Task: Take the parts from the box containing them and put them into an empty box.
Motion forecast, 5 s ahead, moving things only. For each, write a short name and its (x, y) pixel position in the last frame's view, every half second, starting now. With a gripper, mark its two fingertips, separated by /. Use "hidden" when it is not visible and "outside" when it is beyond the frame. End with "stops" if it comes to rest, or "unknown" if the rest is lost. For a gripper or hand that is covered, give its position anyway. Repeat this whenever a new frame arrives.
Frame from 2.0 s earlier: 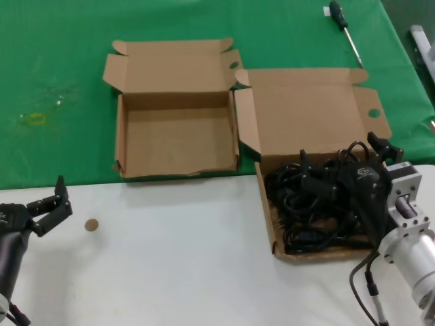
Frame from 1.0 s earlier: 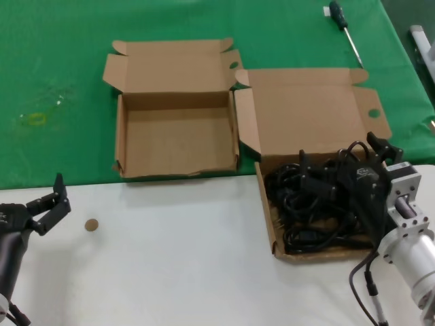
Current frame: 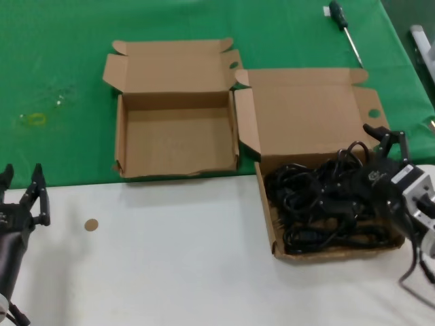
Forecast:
black bundled power cord: (323, 185) (323, 185) (323, 185) (323, 185) (323, 184) (322, 183) (323, 178) (324, 173) (304, 150) (249, 129) (202, 123)
robot's left gripper: (12, 171)/(39, 169) (20, 169)/(32, 168) stops
robot's right gripper: (313, 176)/(366, 130) (329, 208)/(355, 143) (348, 204)/(346, 138) (349, 206)/(335, 146) (339, 202)/(326, 149) (330, 193)/(320, 158) (328, 189)/(323, 172) (332, 181)/(330, 172) (321, 139)/(320, 129) (261, 125)/(260, 114) (206, 128)/(204, 118)

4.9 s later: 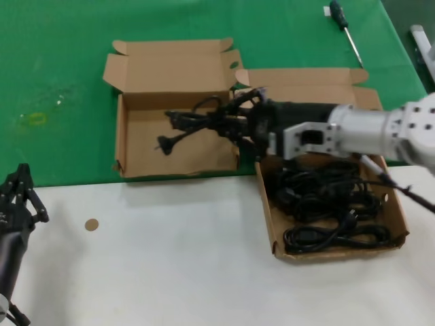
black bundled power cord: (208, 123) (179, 125) (186, 123) (184, 125) stops
robot's left gripper: (23, 169)/(29, 168) (23, 169)/(29, 168) (23, 169)/(29, 168) (23, 169)/(29, 168) (23, 169)/(29, 168) (23, 169)/(29, 168) (20, 169)/(32, 168) (10, 171)/(41, 169) outside/(54, 173) outside/(60, 176) outside/(62, 177)
robot's right gripper: (214, 126)/(213, 116) (185, 128)/(183, 118) (192, 126)/(190, 117) (194, 125)/(192, 113) (195, 131)/(192, 103) (203, 137)/(198, 87) (205, 145)/(208, 83) (211, 149)/(233, 87) (228, 150)/(267, 97) (254, 151)/(307, 111) (290, 154)/(352, 130)

